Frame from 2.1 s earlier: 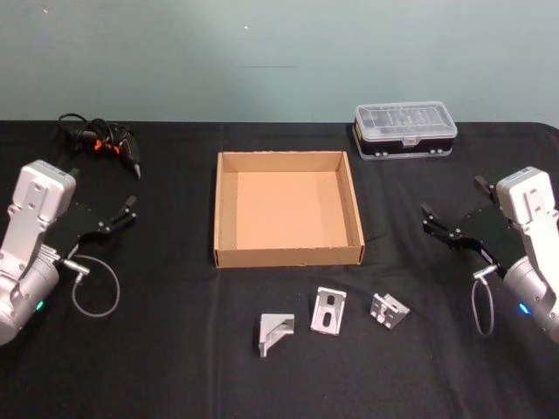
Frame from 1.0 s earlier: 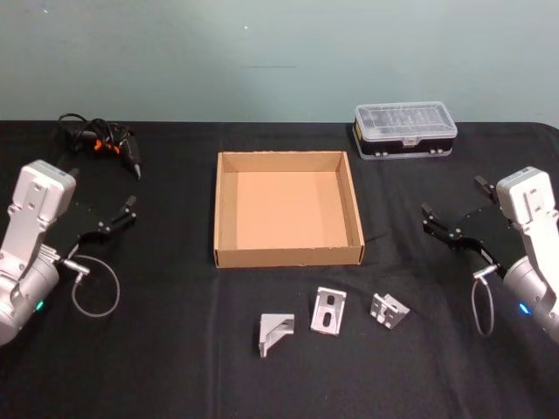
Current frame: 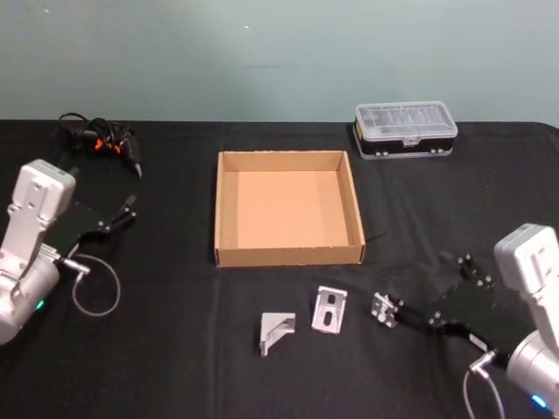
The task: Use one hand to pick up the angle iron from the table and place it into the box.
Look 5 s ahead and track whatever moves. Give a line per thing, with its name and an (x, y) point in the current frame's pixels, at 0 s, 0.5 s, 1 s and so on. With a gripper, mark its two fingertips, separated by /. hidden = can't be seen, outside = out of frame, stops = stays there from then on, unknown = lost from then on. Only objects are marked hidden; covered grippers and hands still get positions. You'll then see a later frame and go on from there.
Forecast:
small silver angle bracket: (390, 311) (390, 311) (390, 311) (390, 310) (391, 307) (396, 301) (391, 268) (365, 207) (336, 180) (314, 178) (314, 189)
robot's right gripper: (391, 297)/(439, 261) (379, 319)/(424, 286) (366, 316)/(411, 285) (366, 317)/(411, 286) (374, 310)/(402, 291) (386, 304)/(394, 298) (383, 270)/(388, 266) (355, 199)/(360, 196) (319, 180)/(324, 177) (306, 179)/(311, 176) (303, 179)/(312, 174)

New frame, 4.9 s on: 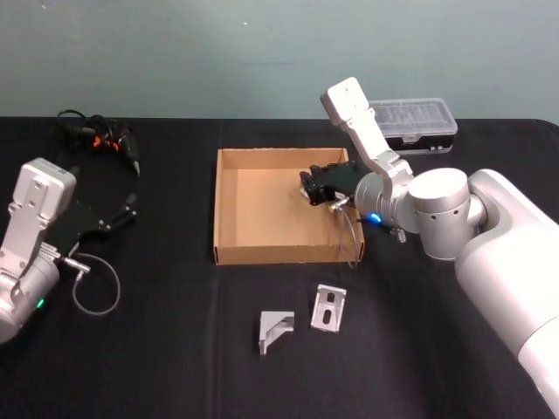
robot's right gripper: (305, 179)/(311, 175) (296, 184)/(319, 169) (289, 189)/(328, 164) (294, 194)/(334, 165) (316, 252)/(357, 217) (318, 309)/(355, 272) (316, 310)/(353, 275) (312, 311)/(349, 277) (320, 303)/(342, 283) (331, 296)/(336, 291) (328, 287)/(332, 283)

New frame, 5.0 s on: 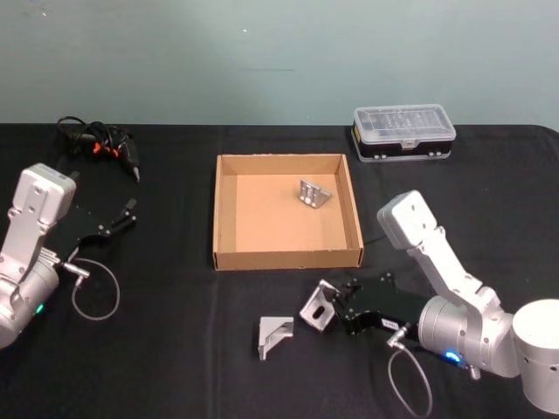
slotted silver angle bracket: (321, 306) (304, 246) (295, 212) (295, 206) (296, 206) (297, 210) stops
robot's right gripper: (328, 287)/(332, 283) (314, 225)/(318, 221) (300, 195)/(304, 192) (300, 197)/(304, 194) (303, 196)/(306, 193) (295, 200)/(310, 189) (287, 208)/(318, 183) (279, 211)/(316, 181) (277, 258)/(313, 219) (276, 322)/(309, 273) (268, 352)/(302, 304)

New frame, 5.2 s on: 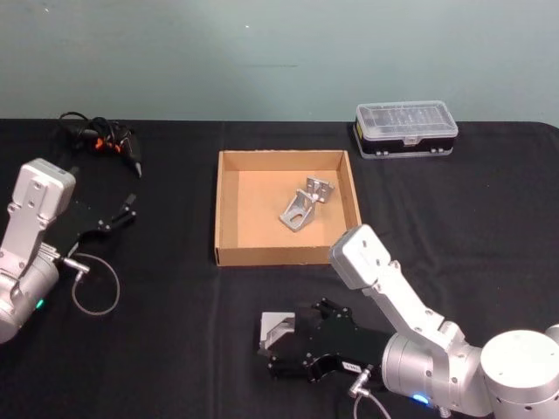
triangular silver angle bracket: (275, 332) (275, 332) (275, 332) (275, 332) (276, 328) (277, 324) (277, 290) (278, 247) (273, 216) (260, 204) (259, 204)
robot's right gripper: (265, 357)/(301, 310) (257, 352)/(296, 308) (252, 346)/(290, 304) (251, 343)/(291, 302) (251, 342)/(290, 303) (255, 337)/(284, 307) (255, 320)/(285, 289) (258, 259)/(290, 231) (246, 217)/(277, 195) (237, 206)/(267, 186) (236, 209)/(265, 190)

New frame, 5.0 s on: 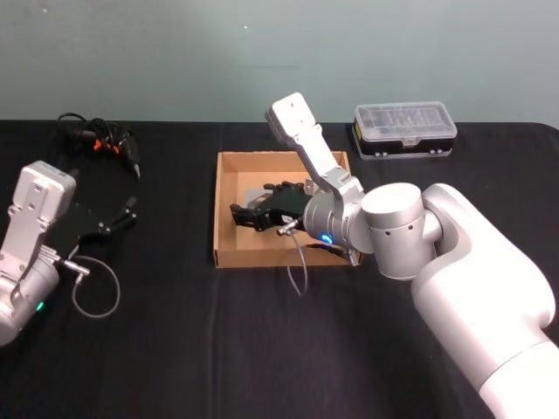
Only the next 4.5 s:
triangular silver angle bracket: (259, 204) (259, 209) (258, 214) (258, 218) stops
robot's right gripper: (236, 209)/(265, 190) (235, 214)/(264, 195) (233, 217)/(263, 196) (230, 219)/(268, 193) (232, 214)/(271, 186) (256, 201)/(298, 171) (309, 219)/(358, 189) (346, 231)/(398, 207) stops

